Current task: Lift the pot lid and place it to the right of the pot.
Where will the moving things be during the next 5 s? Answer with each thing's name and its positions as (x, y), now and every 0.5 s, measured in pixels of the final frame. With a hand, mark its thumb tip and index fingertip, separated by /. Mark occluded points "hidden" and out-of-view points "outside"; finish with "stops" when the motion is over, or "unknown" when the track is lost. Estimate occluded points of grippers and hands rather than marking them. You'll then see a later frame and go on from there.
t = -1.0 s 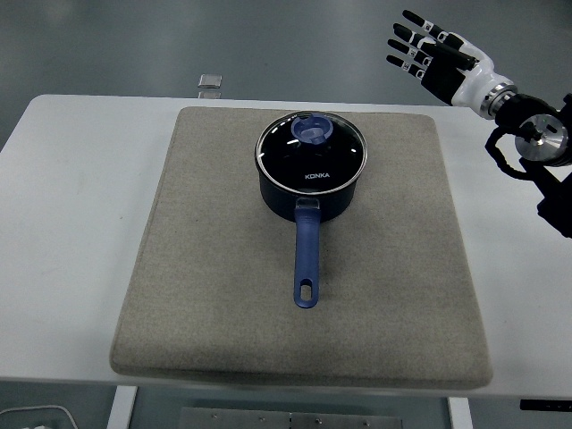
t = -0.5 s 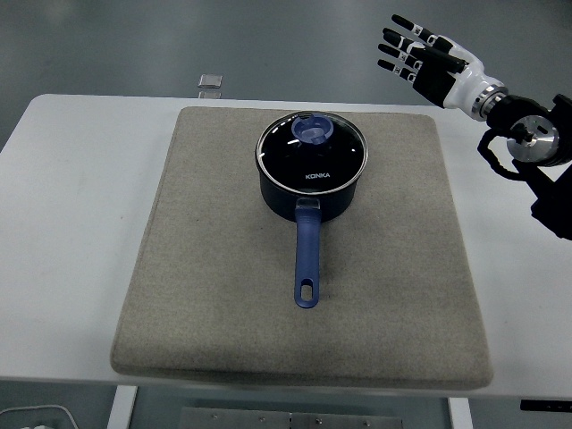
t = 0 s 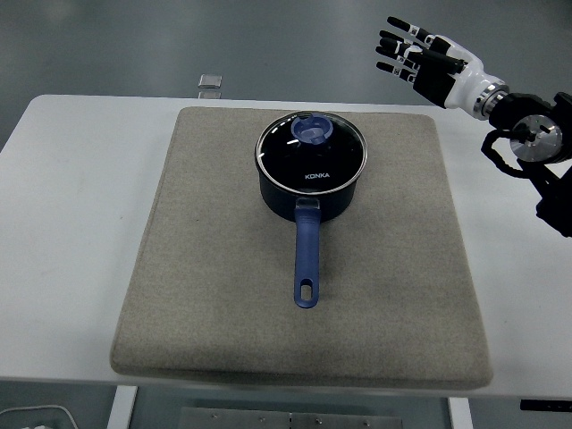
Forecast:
glass pot lid with blue knob: (311, 152) (311, 152) (311, 152) (311, 152) (311, 152) (311, 152) (310, 153) (310, 153) (319, 145) (363, 121) (418, 132)
black and white robot hand: (381, 42)/(389, 20) (366, 52)/(372, 17) (343, 82)/(336, 36) (327, 117)/(299, 67) (333, 137)/(290, 97) (329, 143)/(290, 111) (322, 147)/(285, 119) (322, 148)/(288, 120) (330, 140)/(301, 111) (371, 116)/(346, 91) (428, 126)/(404, 102)

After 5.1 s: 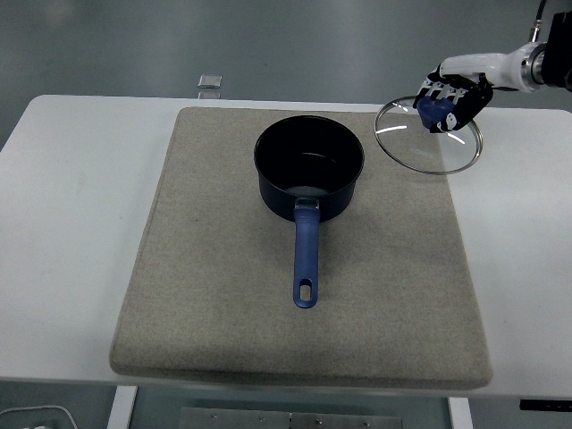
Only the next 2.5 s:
glass pot lid with blue knob: (428, 135) (429, 170) (415, 174) stops
black and white robot hand: (438, 129)/(415, 105) (437, 165)/(417, 142) (428, 163)/(407, 128) (407, 136)/(394, 91) (407, 71)/(410, 32) (409, 70)/(419, 41)

